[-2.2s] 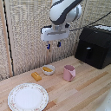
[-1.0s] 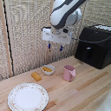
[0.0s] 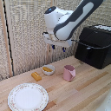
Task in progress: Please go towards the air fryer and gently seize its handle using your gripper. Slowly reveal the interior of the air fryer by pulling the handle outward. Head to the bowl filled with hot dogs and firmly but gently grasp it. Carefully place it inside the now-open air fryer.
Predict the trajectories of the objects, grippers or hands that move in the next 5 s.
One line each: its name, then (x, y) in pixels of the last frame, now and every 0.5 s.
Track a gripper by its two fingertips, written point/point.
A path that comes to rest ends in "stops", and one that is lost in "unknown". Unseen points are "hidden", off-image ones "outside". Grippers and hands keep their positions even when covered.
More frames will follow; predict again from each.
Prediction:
gripper: (64, 50)/(55, 48) (68, 51)/(60, 48) (75, 49)/(67, 47) (80, 48)/(73, 45) (85, 48)/(78, 45) (90, 51)/(83, 48) (92, 53)/(85, 50) (91, 54)/(85, 52) (90, 54)/(86, 53) (89, 55)/(86, 54) (88, 55)/(85, 54)

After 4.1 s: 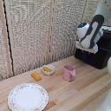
black air fryer basket: (95, 53) (94, 53) (93, 54) (92, 54) (91, 55) (89, 55) (88, 56) (88, 57) (87, 58) (86, 58) (85, 59)
gripper: (90, 54)/(86, 53) (89, 55)/(85, 54) (88, 55)/(84, 54) (87, 55)/(83, 54) (85, 56)/(82, 55) (82, 56)/(79, 55) (82, 57)/(78, 56) (82, 58)/(78, 57) (80, 59)/(77, 58) (78, 61)/(75, 59) (76, 62)/(73, 61)

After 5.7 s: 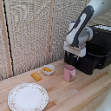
small white bowl with hot dog: (48, 70) (48, 70) (48, 70) (48, 70) (48, 70) (48, 70) (48, 70) (48, 70) (48, 69) (48, 67) (48, 65)
gripper: (78, 59)/(71, 56) (78, 50)/(71, 47) (76, 47)/(67, 46) (73, 48)/(63, 48) (68, 51)/(58, 51) (65, 57)/(55, 57) (63, 62)/(53, 62) (62, 67)/(53, 67) (61, 70)/(52, 70) (58, 70)/(52, 71) (54, 67)/(54, 67)

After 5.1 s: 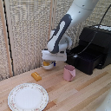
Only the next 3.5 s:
small white bowl with hot dog: (48, 65) (49, 56) (53, 45) (61, 38) (69, 38) (76, 41) (81, 46) (80, 53)
gripper: (54, 65)/(54, 65) (56, 56)/(55, 56) (60, 45)/(60, 45) (68, 39)/(68, 39) (76, 39)/(75, 39) (84, 42)/(83, 42) (88, 48)/(88, 48) (87, 55)/(86, 55)

